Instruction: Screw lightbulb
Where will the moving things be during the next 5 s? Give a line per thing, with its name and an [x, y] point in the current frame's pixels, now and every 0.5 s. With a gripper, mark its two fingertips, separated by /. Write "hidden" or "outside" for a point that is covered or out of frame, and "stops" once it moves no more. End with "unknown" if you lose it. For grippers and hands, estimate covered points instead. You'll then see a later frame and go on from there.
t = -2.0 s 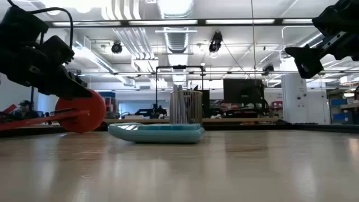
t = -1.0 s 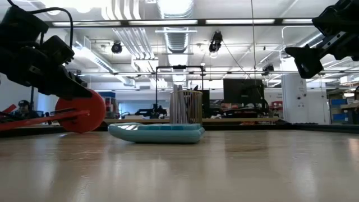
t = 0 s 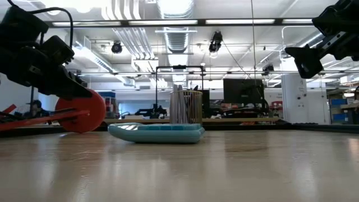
left gripper: [93, 95]/[87, 85] [93, 95]/[87, 85] [93, 95]/[87, 85] [93, 95]/[87, 85] [93, 95]/[87, 85] [97, 73]/[82, 75] [100, 11]/[78, 54] [98, 32]/[64, 40] [71, 56]/[40, 39] [59, 75]/[54, 74] [30, 68]/[13, 70]
right gripper: [284, 49]/[312, 20] [284, 49]/[312, 20] [284, 49]/[312, 20] [284, 49]/[311, 19] [283, 48]/[309, 19] [282, 48]/[307, 18] [280, 51]/[300, 22] [277, 55]/[291, 26] stops

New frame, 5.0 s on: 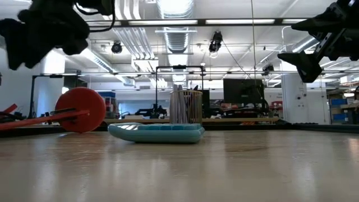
red desk lamp: [63, 113] [63, 113] [63, 113] [64, 113] [65, 113] [71, 114] [47, 91] [44, 87] [50, 76] [56, 82] [61, 102]
left gripper: [30, 68]/[13, 70] outside outside outside outside outside [31, 101]/[43, 98] [33, 99]/[44, 94] [45, 81]/[41, 79] outside outside
right gripper: [277, 56]/[291, 26] [277, 56]/[291, 26] [277, 56]/[290, 26] [278, 57]/[290, 25] [278, 57]/[290, 25] [278, 57]/[290, 25] [278, 57]/[290, 25] [278, 57]/[290, 25] [277, 45]/[290, 13] [276, 39]/[288, 9] [276, 39]/[284, 11]

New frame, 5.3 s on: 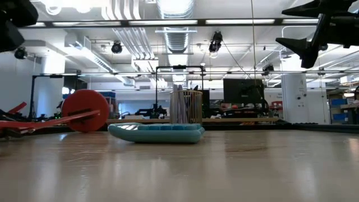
red desk lamp: [64, 114] [64, 114] [64, 114] [64, 114] [64, 114] [63, 114] [83, 84] [111, 62] [161, 77] [174, 88] [172, 89]
left gripper: outside outside outside outside outside outside outside [92, 57]/[72, 70] [129, 63]/[108, 78] [148, 59]/[122, 72] [126, 44]/[100, 42]
right gripper: [275, 39]/[282, 12] [275, 41]/[281, 14] [274, 43]/[280, 16] [274, 44]/[280, 17] [274, 44]/[280, 17] [274, 45]/[280, 17] [274, 45]/[280, 17] [275, 43]/[281, 15] [278, 31]/[287, 3] [277, 37]/[284, 10] [272, 51]/[273, 26]

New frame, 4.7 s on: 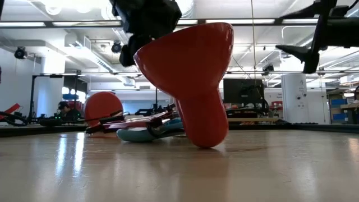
left gripper: [151, 56]/[125, 66] [109, 36]/[84, 26] [60, 58]/[35, 43] [25, 80]/[0, 58] outside outside [3, 81]/[0, 62] [2, 83]/[0, 63] [1, 88]/[0, 67] [0, 91]/[0, 71] [3, 91]/[0, 70]
right gripper: [275, 46]/[279, 17] [270, 54]/[268, 31] [265, 68]/[260, 52] [282, 81]/[268, 71] outside outside outside outside outside outside [333, 127]/[337, 116]

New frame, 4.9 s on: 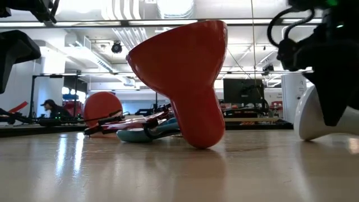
white light bulb: [326, 114] [326, 114] [323, 110] [286, 40] hidden hidden [162, 5] [155, 9] [157, 9] [163, 10] [169, 10]
left gripper: [0, 94]/[0, 73] [15, 81]/[0, 60] [44, 56]/[14, 39] [74, 15]/[35, 12] outside outside outside [113, 25]/[90, 18] [137, 23]/[126, 1] [143, 18]/[127, 0] [144, 23]/[130, 0]
right gripper: [331, 126]/[337, 115] [342, 134]/[341, 120] [348, 135]/[344, 119] [292, 51]/[294, 59] outside outside [188, 21]/[155, 14] [153, 17]/[146, 26] [141, 13]/[151, 30] [149, 15]/[157, 30] [163, 14]/[168, 27]

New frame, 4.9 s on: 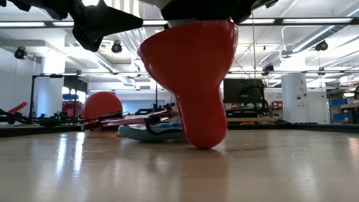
red desk lamp: [176, 88] [173, 88] [169, 88] [168, 88] stops
white light bulb: [169, 9] [171, 15] [172, 19] [171, 22] [168, 25] [168, 26] [169, 28] stops
left gripper: [144, 22]/[129, 0] [148, 26]/[135, 0] [146, 31]/[139, 3] [144, 38]/[138, 10] [140, 43]/[135, 18] [139, 42]/[134, 16] [140, 39]/[135, 12] [135, 43]/[130, 19] [136, 41]/[125, 11] [135, 41]/[124, 10] [136, 41]/[125, 13]
right gripper: [161, 12]/[166, 27] [169, 20]/[174, 29] [174, 10]/[198, 28] [177, 11]/[209, 30] [179, 17]/[212, 32] [184, 15]/[214, 32] [190, 10]/[218, 29] [198, 11]/[225, 23] [201, 9]/[227, 21] [201, 7]/[227, 20] [204, 1]/[229, 18]

